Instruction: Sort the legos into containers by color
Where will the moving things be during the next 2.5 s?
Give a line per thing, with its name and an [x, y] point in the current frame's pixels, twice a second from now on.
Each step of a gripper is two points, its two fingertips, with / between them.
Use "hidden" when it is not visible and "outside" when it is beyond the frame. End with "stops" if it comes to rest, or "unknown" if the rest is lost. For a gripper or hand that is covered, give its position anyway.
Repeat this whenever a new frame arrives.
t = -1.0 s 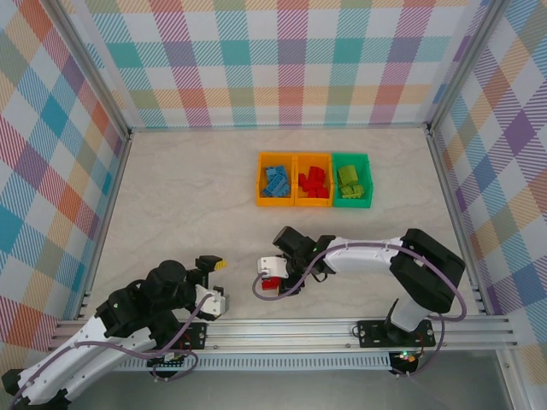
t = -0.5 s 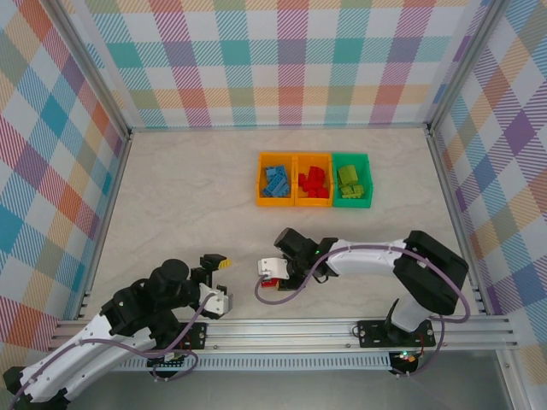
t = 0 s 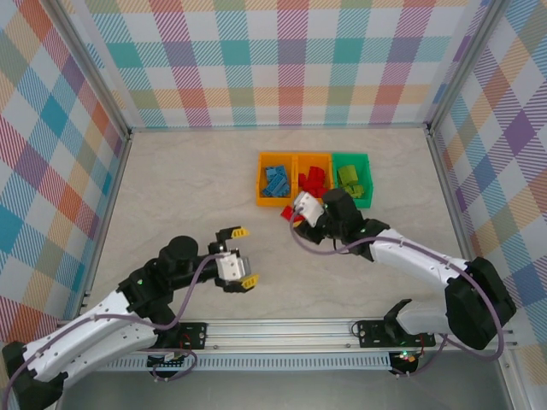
red lego brick: [290, 213] [310, 166] stops
robot's left gripper: [250, 236]/[257, 273] [264, 193]/[290, 217] [244, 188]/[275, 202] [175, 190]/[208, 191] [162, 206]/[193, 203] [171, 208]/[199, 205]
robot's right gripper: [294, 225]/[299, 218] [310, 176]/[318, 174] [311, 168]/[327, 165] [362, 201]/[393, 201] [366, 203]/[395, 205] [367, 198]/[396, 200]

